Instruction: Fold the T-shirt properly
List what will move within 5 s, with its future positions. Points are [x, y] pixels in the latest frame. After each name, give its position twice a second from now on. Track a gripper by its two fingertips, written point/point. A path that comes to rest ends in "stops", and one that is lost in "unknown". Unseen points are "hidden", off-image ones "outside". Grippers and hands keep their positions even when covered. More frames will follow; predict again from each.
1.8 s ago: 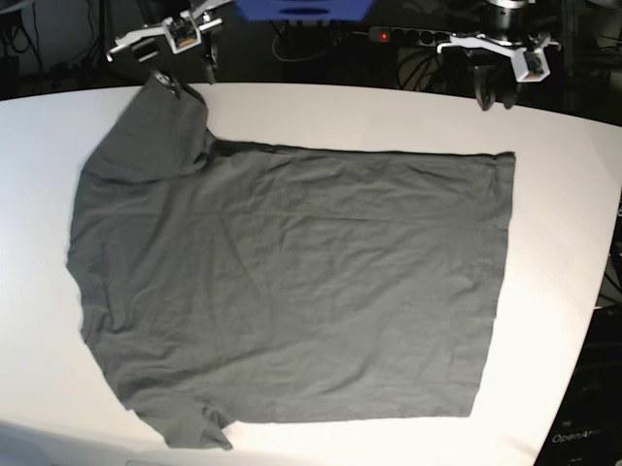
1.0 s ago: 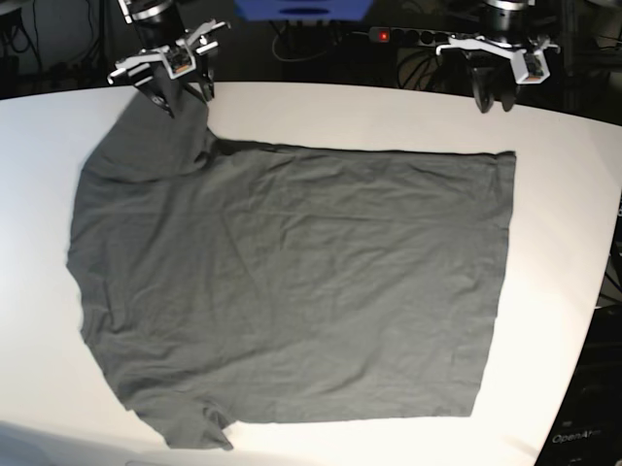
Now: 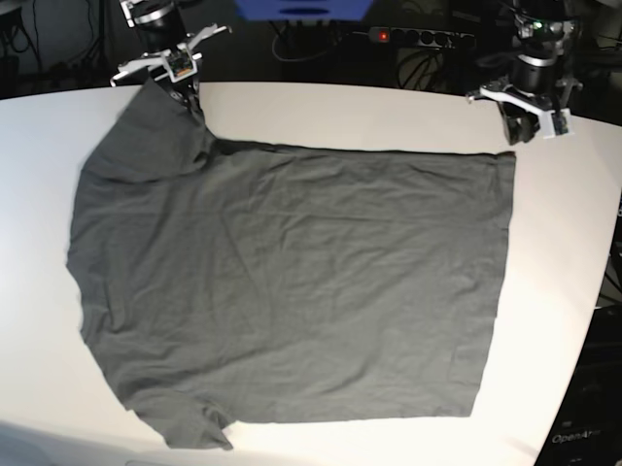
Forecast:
dark grey T-shirt: [279, 274] [279, 274] [279, 274] [278, 275] [278, 275] [278, 275] [278, 274] [283, 263] [294, 248] [297, 237] [293, 236]
robot's left gripper: [518, 144]/[507, 145] [533, 152]/[510, 153] [530, 166]/[493, 166] [516, 170]/[480, 168] [504, 179]/[468, 177] [488, 179]/[475, 179] [481, 175]/[478, 175] [495, 159]/[493, 159] [526, 135]/[524, 135] [523, 128]/[521, 128] [510, 128]/[508, 128]
robot's right gripper: [189, 108]/[187, 108] [189, 107]/[187, 108] [189, 107]/[187, 108] [189, 107]/[187, 108] [189, 107]/[187, 108] [189, 106]/[187, 107] [186, 105]/[184, 105] [181, 90]/[179, 91] [161, 66]/[159, 67] [145, 68]/[143, 69] [122, 96]/[120, 96]

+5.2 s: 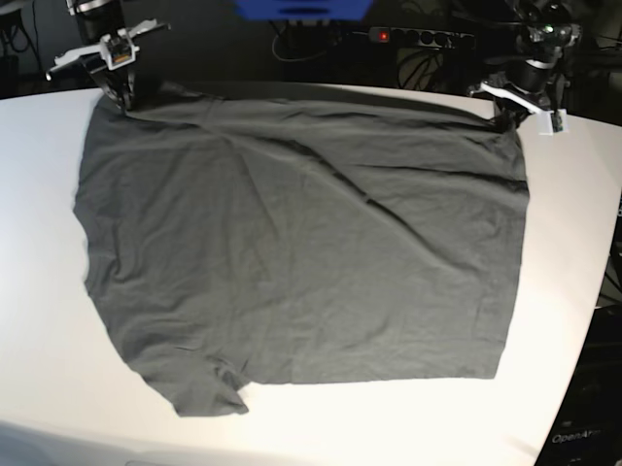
dark grey T-shirt: [292, 236] [296, 233] [294, 244] [293, 263] [294, 266] [294, 270] [294, 274] [291, 278] [289, 283] stops
robot's left gripper: [502, 128]/[500, 128] [523, 134]/[521, 134] [536, 170]/[533, 170] [530, 207]/[527, 207] [540, 221]/[537, 221] [546, 218]/[543, 218] [547, 237]/[544, 237] [544, 261]/[540, 260] [542, 256]/[539, 255] [545, 272]/[542, 271] [550, 271]/[547, 270]
robot's right gripper: [121, 110]/[119, 111] [120, 135]/[118, 136] [122, 166]/[120, 166] [147, 192]/[144, 193] [157, 218]/[154, 218] [157, 233]/[155, 234] [147, 251]/[145, 252] [150, 258]/[148, 258] [147, 266]/[145, 267] stops

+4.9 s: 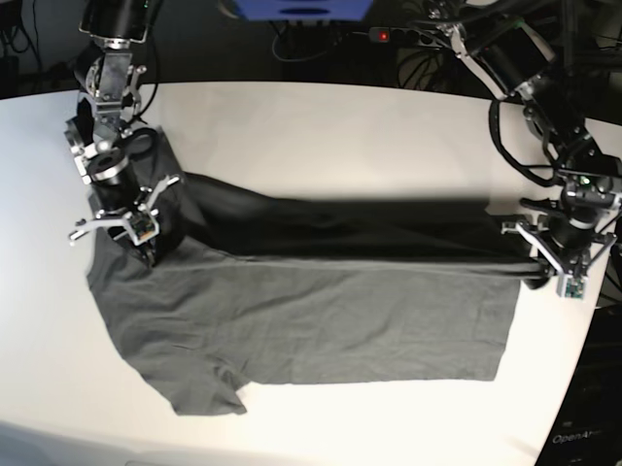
robot's left gripper: [550, 270]/[547, 270] [545, 266]/[542, 266] [570, 268]/[534, 262] [560, 253]/[525, 247] [526, 252]/[492, 246] [504, 246]/[471, 240] [497, 252]/[465, 247] [497, 252]/[464, 247] [497, 252]/[464, 247] [489, 251]/[469, 249] [481, 255]/[478, 254]
robot's right gripper: [145, 264]/[143, 265] [144, 270]/[142, 271] [155, 260]/[127, 274] [159, 224]/[142, 232] [148, 203]/[134, 209] [145, 186]/[131, 193] [155, 165]/[141, 171] [173, 156]/[144, 167] [181, 153]/[151, 164] [158, 161]/[156, 162] [138, 185]/[136, 186]

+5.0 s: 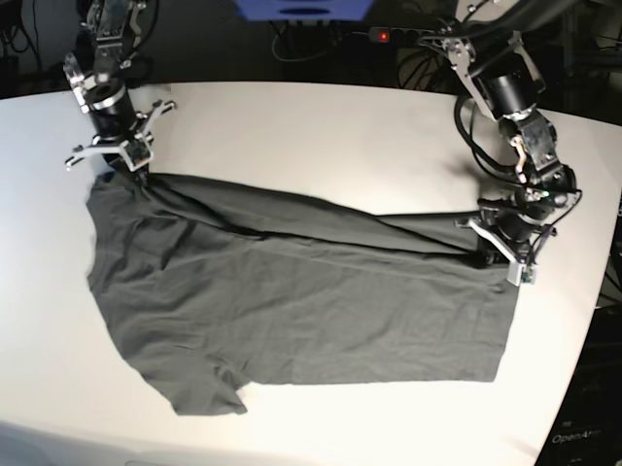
dark grey T-shirt: [288, 288] [289, 288] [290, 287] [295, 284] [302, 282] [309, 279] [312, 277] [311, 278] [319, 272] [322, 270] [323, 270]
robot's left gripper: [481, 255]/[478, 254] [485, 250]/[482, 250] [485, 244]/[482, 244] [494, 239]/[491, 239] [495, 239]/[492, 239] [506, 233]/[503, 232] [507, 234]/[504, 233] [501, 252]/[498, 251] [514, 222]/[511, 221] [522, 225]/[503, 220] [533, 218]/[513, 212]
robot's right gripper: [138, 185]/[136, 186] [128, 222]/[127, 223] [143, 238]/[142, 239] [143, 243]/[142, 244] [163, 225]/[136, 243] [163, 220]/[127, 242] [162, 202]/[127, 225] [131, 216]/[131, 217] [127, 201]/[127, 201] [130, 193]/[130, 193] [131, 193]/[130, 194]

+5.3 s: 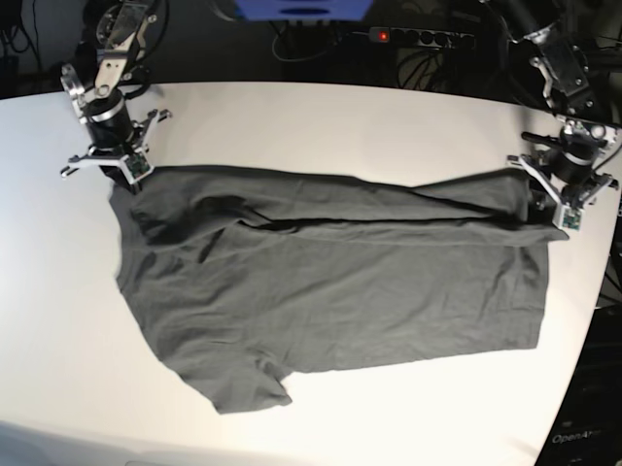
robot's left gripper: [553, 211]/[534, 206] [575, 238]/[555, 232] [530, 262]/[514, 247] [529, 243]/[516, 227] [529, 237]/[516, 221] [527, 240]/[514, 225] [522, 243]/[521, 241] [528, 267]/[526, 265] [516, 263]/[514, 261] [533, 270]/[531, 268] [543, 268]/[529, 251]
robot's right gripper: [131, 193]/[130, 193] [131, 188]/[131, 189] [125, 187]/[125, 187] [116, 188]/[116, 189] [116, 188]/[116, 188] [116, 186]/[116, 186] [118, 184]/[118, 184] [115, 183]/[114, 183] [113, 176]/[112, 176] stops

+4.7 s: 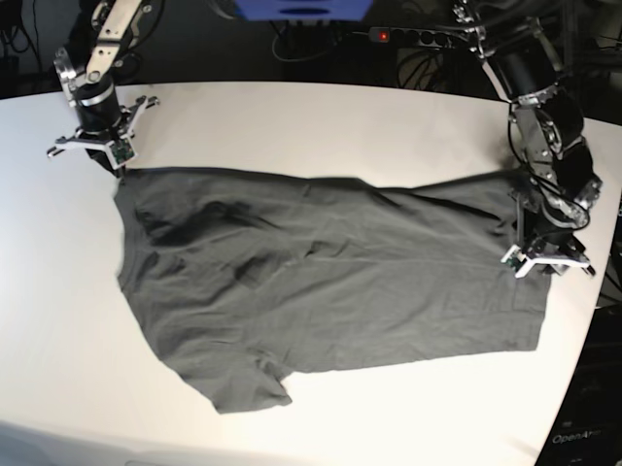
robot's left gripper: [543, 271]/[529, 255] [537, 251]/[532, 245] [515, 214]/[514, 213] [517, 202]/[516, 201] [518, 204]/[517, 202] [517, 203]/[515, 202] [517, 201]/[515, 200] [517, 197]/[515, 196] [515, 185]/[513, 184] [505, 186]/[503, 184] [505, 185]/[503, 183]
robot's right gripper: [113, 175]/[113, 175] [114, 175]/[114, 175] [113, 202]/[113, 203] [155, 199]/[154, 199] [162, 200]/[162, 200] [131, 198]/[131, 198] [113, 186]/[113, 186] [112, 183]/[111, 183] [81, 164]/[80, 164] [81, 151]/[80, 151] [111, 198]/[110, 198]

